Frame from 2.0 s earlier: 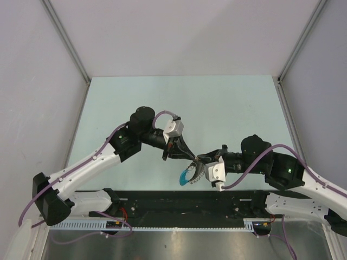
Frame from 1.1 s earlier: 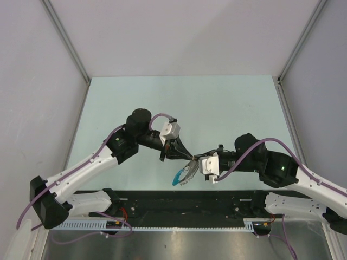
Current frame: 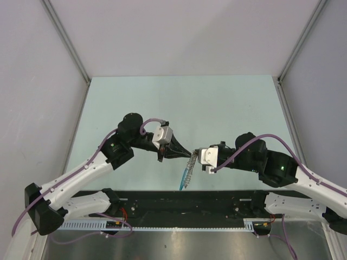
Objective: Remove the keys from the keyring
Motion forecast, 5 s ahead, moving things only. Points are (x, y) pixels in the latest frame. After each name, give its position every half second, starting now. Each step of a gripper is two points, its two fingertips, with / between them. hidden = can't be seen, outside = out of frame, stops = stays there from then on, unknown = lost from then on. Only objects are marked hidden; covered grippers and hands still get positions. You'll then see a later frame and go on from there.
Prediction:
metal keyring holder with blue handle: (189, 170) (193, 163) (191, 164) (191, 167) (186, 167) (190, 169) (189, 168) (190, 167) (190, 166) (189, 165) (188, 164)
robot's right gripper: (195, 150)/(195, 150) (196, 149)/(196, 149) (195, 150)/(195, 150) (193, 153)/(194, 148) (195, 153)/(195, 149) (192, 155)/(192, 153) (197, 156)/(197, 152) (193, 158)/(194, 154) (193, 157)/(193, 155) (195, 156)/(197, 149) (191, 151)/(193, 146)

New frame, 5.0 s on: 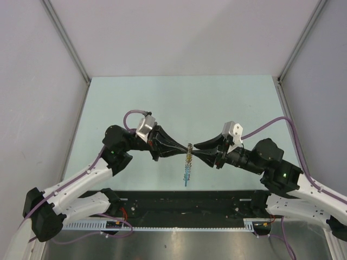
small key with yellow tag: (189, 155) (188, 156) (193, 160) (197, 161) (194, 157) (193, 158) (193, 159) (194, 160) (195, 158) (194, 154) (193, 153)
robot's left gripper: (188, 150)/(188, 150) (187, 149)/(187, 149) (187, 144)/(186, 154) (191, 144)/(190, 153) (193, 148)/(191, 157) (193, 149)/(192, 156) (193, 151)/(193, 154) (193, 153)/(193, 153) (194, 152)/(194, 152) (194, 145)/(194, 145) (192, 146)/(192, 146)
robot's right gripper: (191, 151)/(193, 146) (189, 148)/(189, 148) (192, 153)/(192, 153) (196, 154)/(196, 154) (194, 152)/(194, 152) (194, 152)/(194, 152) (193, 152)/(193, 152) (193, 153)/(193, 153) (194, 153)/(195, 149) stops

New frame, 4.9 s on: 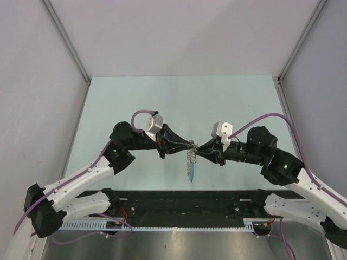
metal keyring holder with blue handle: (191, 161) (189, 162) (185, 159) (181, 158) (183, 158) (184, 155) (180, 158) (182, 157) (182, 157) (188, 162) (189, 166)
small key with yellow tag: (194, 153) (191, 153) (189, 149) (186, 149) (185, 150) (184, 147) (182, 149) (181, 149) (181, 151) (190, 154) (194, 158)
robot's left gripper: (193, 145)/(193, 145) (189, 147)/(189, 147) (183, 142)/(183, 142) (184, 140)/(184, 140) (183, 140)/(183, 140) (181, 138)/(181, 138) (180, 139)/(180, 139) (179, 142)/(179, 142) (179, 142)/(179, 142) (182, 140)/(180, 148) (185, 141)/(184, 150)
robot's right gripper: (195, 152)/(196, 149) (195, 151)/(196, 147) (193, 149)/(195, 142) (188, 145)/(189, 140) (188, 143)/(188, 143) (186, 143)/(186, 142) (187, 144)/(189, 137) (182, 142)/(183, 137) (180, 141)/(180, 141) (189, 145)/(189, 145) (194, 151)/(194, 151)

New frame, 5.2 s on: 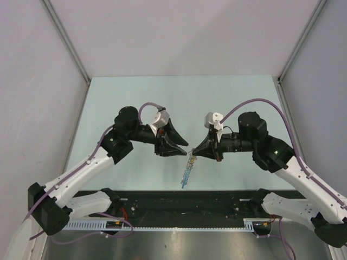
metal keyring holder with blue handle: (189, 168) (192, 165) (190, 166) (190, 164) (191, 161) (188, 160) (184, 161) (184, 159) (183, 158) (183, 159) (186, 163)
small key with yellow tag: (194, 159) (193, 159) (192, 159) (192, 157) (193, 153) (190, 151) (187, 151) (188, 152) (189, 153) (192, 152) (193, 153)
robot's left gripper: (189, 146)/(187, 153) (191, 151)/(190, 155) (191, 155)/(191, 155) (192, 151)/(192, 151) (193, 148)/(193, 148) (187, 145)/(187, 145) (184, 145)/(184, 145) (185, 146)/(185, 146) (186, 145)/(186, 145) (185, 142)/(185, 142) (187, 147)/(187, 147)
robot's right gripper: (193, 152)/(193, 152) (191, 153)/(191, 153) (191, 154)/(191, 154) (191, 153)/(193, 146) (200, 144)/(203, 135) (196, 147)/(197, 140) (192, 149)/(193, 142) (188, 149)/(188, 146) (189, 148)/(189, 148) (189, 143)/(189, 143) (194, 142)/(194, 142)

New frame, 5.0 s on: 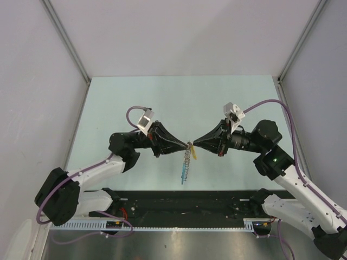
metal keyring holder with blue handle: (186, 163) (184, 164) (183, 165) (184, 165) (181, 167) (183, 166) (182, 165) (188, 165) (197, 165) (192, 169) (190, 168)
small key with yellow tag: (194, 153) (190, 154) (188, 156) (183, 157) hidden hidden hidden hidden hidden (194, 165) (193, 162)
robot's left gripper: (187, 147)/(187, 147) (188, 149)/(188, 149) (187, 149)/(187, 149) (184, 149)/(184, 149) (182, 148)/(182, 148) (182, 148)/(182, 148) (182, 147)/(182, 147) (188, 137)/(186, 149) (189, 142)/(189, 151) (193, 152)/(192, 157) (193, 157)/(193, 157)
robot's right gripper: (194, 142)/(194, 142) (193, 144)/(193, 144) (189, 151)/(189, 151) (188, 152)/(188, 152) (190, 151)/(191, 147) (185, 150)/(185, 146) (182, 148)/(182, 148) (190, 152)/(190, 152) (197, 153)/(197, 153) (194, 157)/(194, 157) (193, 157)/(193, 157)

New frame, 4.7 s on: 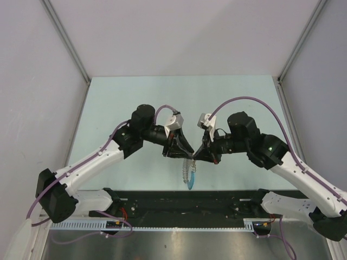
metal keyring holder with blue handle: (189, 171) (190, 167) (191, 164) (189, 160) (187, 156) (188, 157) (183, 156) (184, 154) (185, 153) (179, 147) (168, 137)
small key with yellow tag: (193, 165) (193, 160) (194, 155) (192, 151) (189, 148) (188, 149) (187, 148) (185, 148) (187, 149) (195, 141) (212, 126)
robot's left gripper: (194, 153)/(193, 157) (193, 156)/(193, 156) (193, 150)/(193, 150) (188, 145)/(188, 145) (188, 140)/(188, 140) (187, 140)/(187, 140) (187, 140)/(187, 140) (187, 139)/(187, 139) (186, 138)/(186, 138) (179, 130)/(179, 130) (166, 120)/(166, 120)
robot's right gripper: (194, 157)/(194, 157) (193, 157)/(193, 156) (199, 147)/(202, 140) (199, 151)/(202, 141) (198, 145)/(199, 135) (193, 142)/(194, 136) (190, 142)/(190, 142) (189, 142)/(189, 142) (190, 143)/(190, 143) (197, 139)/(197, 139) (214, 117)/(214, 117)

